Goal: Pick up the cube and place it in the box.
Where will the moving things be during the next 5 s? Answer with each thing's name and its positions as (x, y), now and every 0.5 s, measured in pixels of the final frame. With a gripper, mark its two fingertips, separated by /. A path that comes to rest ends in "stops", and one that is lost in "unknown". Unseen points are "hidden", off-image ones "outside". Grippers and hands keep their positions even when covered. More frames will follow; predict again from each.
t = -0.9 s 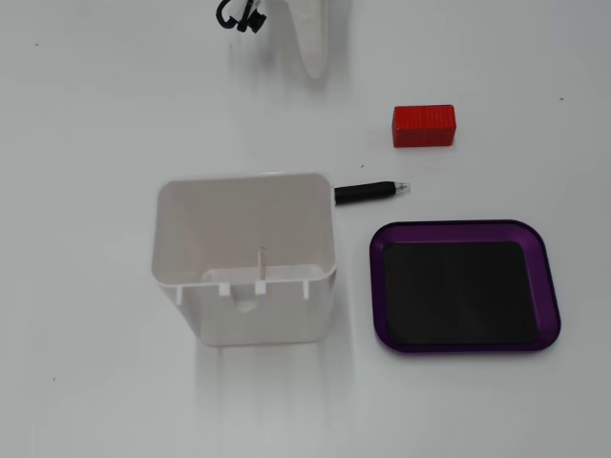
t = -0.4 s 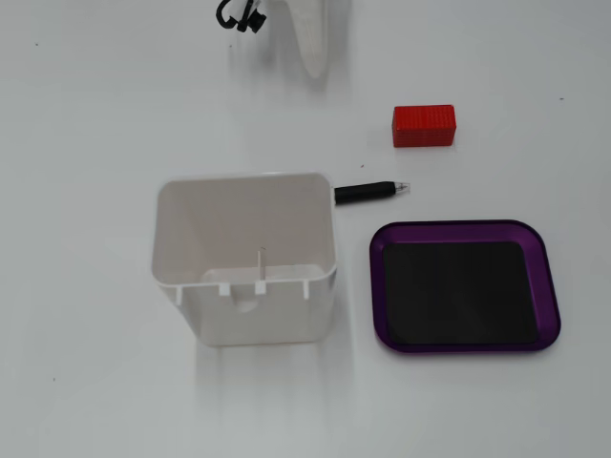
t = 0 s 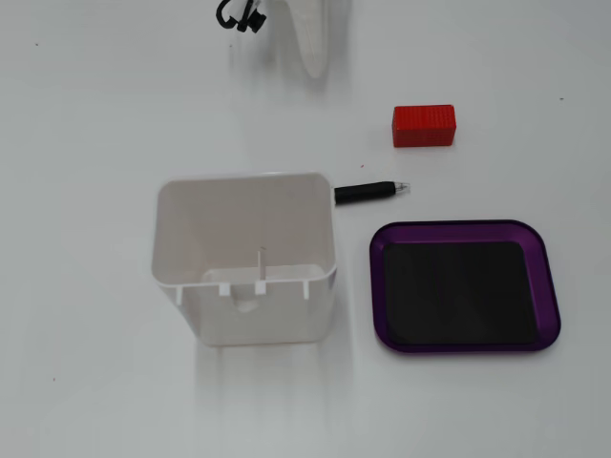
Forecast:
red rectangular block: (424, 126) (424, 126) (424, 126) (424, 126) (424, 126) (424, 126) (424, 126) (428, 120) (448, 92) (455, 100) (433, 227)
white plastic container: (246, 255) (246, 255) (246, 255) (246, 255) (246, 255) (246, 255) (246, 255) (246, 255) (246, 255) (246, 255) (260, 266)
white robot gripper: (315, 77)/(314, 67) (317, 78)/(315, 68) (321, 81)/(319, 58) (340, 92)/(338, 59) (382, 114)/(380, 76) (423, 136)/(423, 94) (418, 142)/(420, 104) (419, 140)/(420, 106) (441, 108)/(436, 78) (448, 112)/(440, 86) (424, 240)/(419, 211)

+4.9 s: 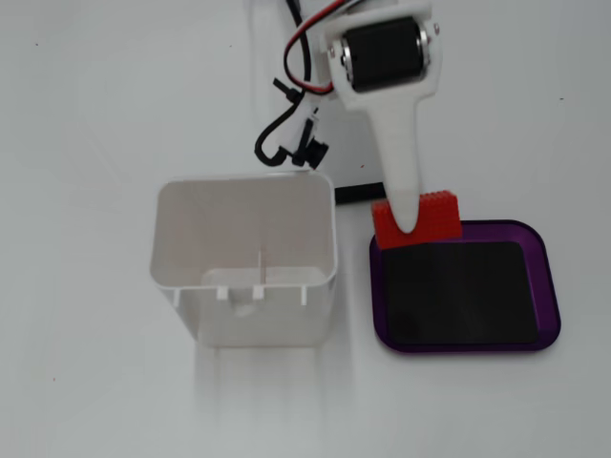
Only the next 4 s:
red rectangular block: (416, 220) (497, 255) (480, 256) (479, 271) stops
white plastic container: (245, 257) (318, 305) (295, 319) (208, 310) stops
white robot gripper: (407, 232)/(403, 203) (495, 271)/(482, 241) (477, 275)/(464, 243) (469, 274)/(448, 232) outside (337, 93)/(334, 80) (336, 85)/(333, 73) (334, 77)/(331, 66) (334, 75)/(331, 65)

